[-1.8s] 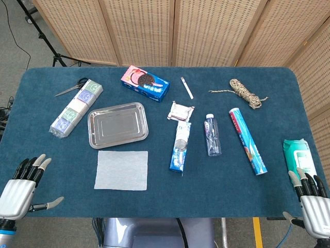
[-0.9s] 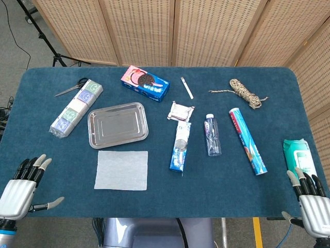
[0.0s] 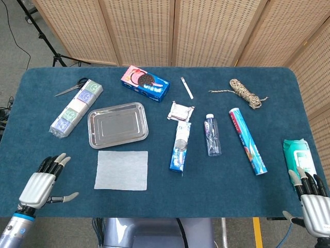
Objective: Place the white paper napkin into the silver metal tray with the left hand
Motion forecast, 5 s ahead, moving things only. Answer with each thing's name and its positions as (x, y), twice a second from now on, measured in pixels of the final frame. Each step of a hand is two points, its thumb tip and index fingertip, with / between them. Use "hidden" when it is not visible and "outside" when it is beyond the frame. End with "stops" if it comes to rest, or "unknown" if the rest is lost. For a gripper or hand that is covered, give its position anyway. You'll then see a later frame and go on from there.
white paper napkin: (122, 171) (122, 171) (122, 171) (122, 171) (122, 171) (122, 171) (122, 171) (121, 170) (120, 169) (115, 171) (114, 168)
left hand: (78, 193)/(70, 158) (87, 185)/(83, 155) (98, 183)/(98, 153) (100, 189)/(106, 160) (101, 193)/(112, 166) (104, 194)/(112, 173) (106, 194)/(113, 177) (107, 193)/(114, 178) (106, 190)/(114, 177) (103, 187)/(110, 180) (101, 179)/(107, 173)
right hand: (283, 211)/(289, 170) (283, 211)/(289, 170) (283, 211)/(289, 170) (283, 211)/(291, 170) (285, 210)/(293, 169) (285, 209)/(294, 168) (285, 208)/(295, 168) stops

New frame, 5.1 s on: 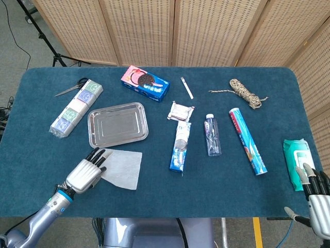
white paper napkin: (114, 167) (108, 155) (100, 140) (97, 131) (105, 139) (105, 134) (110, 123) (118, 123) stops
left hand: (100, 177)/(106, 171) (91, 152)/(95, 146) (85, 134)/(87, 129) (82, 130)/(83, 125) (91, 144)/(94, 140) (92, 137)/(94, 133) (100, 133)/(102, 128) (108, 132)/(111, 127) (109, 133)/(112, 127) (109, 131)/(112, 125) (107, 135)/(112, 121)

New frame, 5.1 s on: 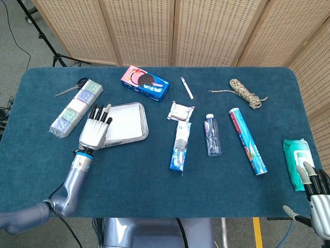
left hand: (106, 136)/(112, 120) (112, 144)/(111, 119) (119, 146)/(111, 123) (123, 138)/(112, 124) (123, 141)/(112, 126) (123, 142)/(112, 129) (122, 143)/(111, 131) (123, 144)/(110, 133) (123, 145)/(111, 134) (124, 145)/(112, 134) (125, 134)/(113, 118)

